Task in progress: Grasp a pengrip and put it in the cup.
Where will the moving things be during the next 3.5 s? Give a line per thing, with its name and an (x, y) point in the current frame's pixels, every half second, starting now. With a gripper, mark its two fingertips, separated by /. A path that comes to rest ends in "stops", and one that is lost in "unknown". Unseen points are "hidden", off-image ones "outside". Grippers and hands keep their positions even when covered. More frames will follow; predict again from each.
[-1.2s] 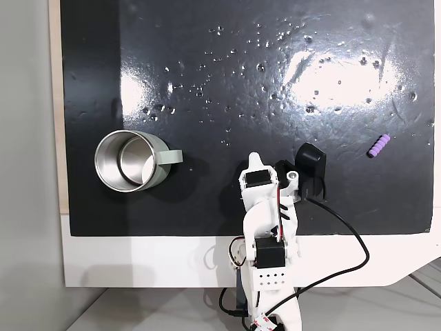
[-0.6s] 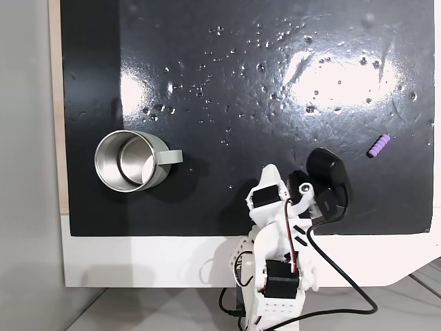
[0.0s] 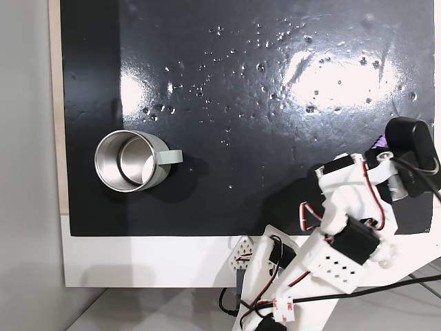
purple pen grip: (379, 146) hidden hidden hidden hidden (352, 134) hidden hidden
gripper: (352, 162)/(352, 162) (389, 157)/(388, 155) (387, 157)/(371, 136) (385, 158)/(367, 140) (390, 154)/(382, 147) (376, 145)/(376, 145) (291, 127)/(291, 127) (181, 165)/(181, 164)

